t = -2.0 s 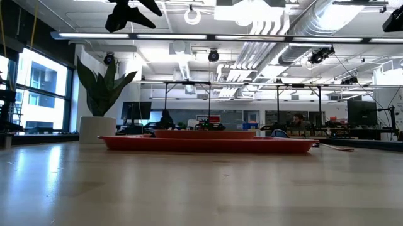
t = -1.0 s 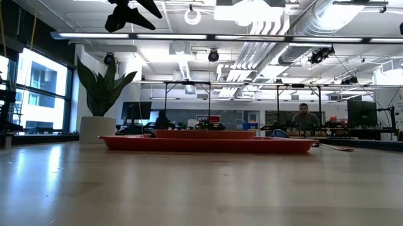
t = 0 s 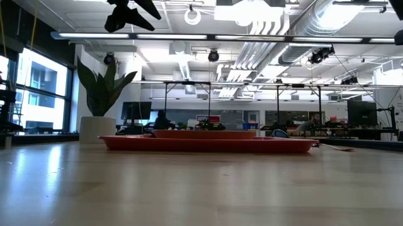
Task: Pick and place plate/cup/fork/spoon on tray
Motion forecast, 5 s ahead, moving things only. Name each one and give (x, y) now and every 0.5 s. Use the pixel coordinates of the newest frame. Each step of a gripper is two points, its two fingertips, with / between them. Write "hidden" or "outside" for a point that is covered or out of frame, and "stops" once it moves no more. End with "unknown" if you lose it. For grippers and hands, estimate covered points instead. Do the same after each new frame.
blue textured cup: hidden hidden (350, 85) (270, 76) (251, 58) (254, 64) (255, 88) (264, 112) (262, 117) (262, 121) (262, 122)
robot's left gripper: (154, 30)/(159, 20) (154, 30)/(159, 21) (155, 30)/(159, 21) (155, 30)/(159, 22) (151, 34)/(156, 30) (147, 35)/(153, 34) (139, 41)/(145, 40) (136, 43)/(143, 42) stops
robot's right gripper: outside outside (348, 75)/(348, 75) (280, 69)/(280, 69) (268, 52)/(268, 52) (264, 58)/(264, 58) (265, 81)/(265, 81) (276, 104)/(276, 104) (271, 112)/(271, 112) stops

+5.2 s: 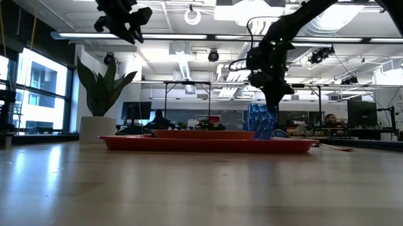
robot's right gripper: (270, 113)/(270, 113) (269, 112)/(271, 113) (266, 106)/(269, 107) (269, 89)/(272, 90) (280, 77)/(284, 77) (309, 88)/(314, 89) (324, 108)/(331, 108) (327, 128)/(336, 128) (323, 135)/(332, 135) (322, 141)/(331, 142) (326, 151)/(333, 151)

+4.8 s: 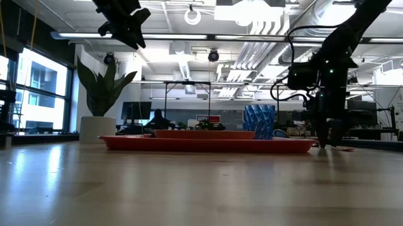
pink plastic fork: (335, 148) (334, 147) (324, 137) (312, 109) (295, 76) (278, 44) (246, 45) (213, 46) (187, 55) (171, 77) (152, 77)
robot's left gripper: (138, 49)/(144, 48) (138, 49)/(144, 48) (138, 49)/(144, 48) (138, 49)/(144, 48) (136, 51)/(142, 50) (136, 51)/(141, 51) (131, 55)/(136, 55) (125, 59)/(129, 59) stops
robot's right gripper: (325, 150)/(334, 150) (328, 151)/(330, 151) (324, 140)/(324, 140) (316, 112)/(316, 112) (295, 78)/(295, 78) (276, 43)/(276, 43) (246, 28)/(246, 28) (212, 34)/(212, 34) (182, 53)/(182, 53) (169, 73)/(169, 73) (156, 75)/(156, 75)

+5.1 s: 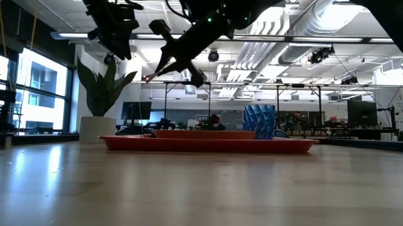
pink plastic fork: (150, 77) (158, 67) (148, 83) (139, 94) (131, 106) (128, 116) (131, 119) (131, 120) (127, 126) (125, 128) hidden
robot's left gripper: (125, 59)/(130, 59) (123, 60)/(128, 61) (122, 51)/(127, 52) (118, 48)/(123, 49) stops
robot's right gripper: (157, 73)/(157, 73) (163, 62)/(163, 62) (153, 77)/(153, 77) (144, 91)/(144, 91) (140, 99)/(140, 99) (133, 113)/(133, 113) (136, 117)/(136, 117) (139, 119)/(139, 119) (135, 122)/(135, 122) (134, 125)/(134, 125) (132, 123)/(136, 127)

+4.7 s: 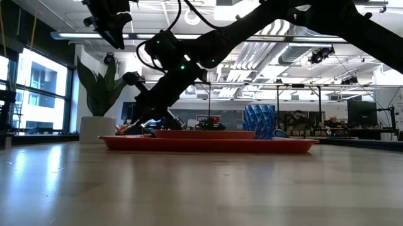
robot's left gripper: (118, 48)/(123, 49) (118, 48)/(123, 49) (116, 50)/(120, 51) (117, 54)/(121, 52) (108, 55)/(115, 53) (118, 72)/(127, 71) (123, 104)/(131, 106) (133, 122)/(139, 124) (138, 131)/(143, 133) (140, 133)/(142, 133) (139, 141)/(139, 141)
robot's right gripper: (133, 124)/(134, 125) (132, 123)/(136, 127) (134, 101)/(137, 105) (172, 67)/(176, 69) (217, 31)/(220, 33) (240, 34)/(242, 35) (241, 38)/(244, 38) stops

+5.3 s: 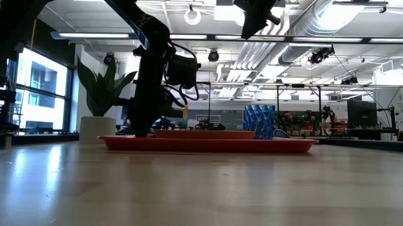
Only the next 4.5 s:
pink plastic fork: hidden hidden hidden hidden hidden hidden hidden hidden (128, 126) (124, 101)
robot's left gripper: (140, 142)/(140, 142) (138, 140)/(138, 140) (141, 122)/(141, 122) (132, 122)/(139, 123) (131, 128)/(138, 130) (128, 132)/(135, 134) (123, 142)/(131, 143) (128, 142)/(130, 143) (130, 134)/(132, 134) (129, 110)/(130, 110)

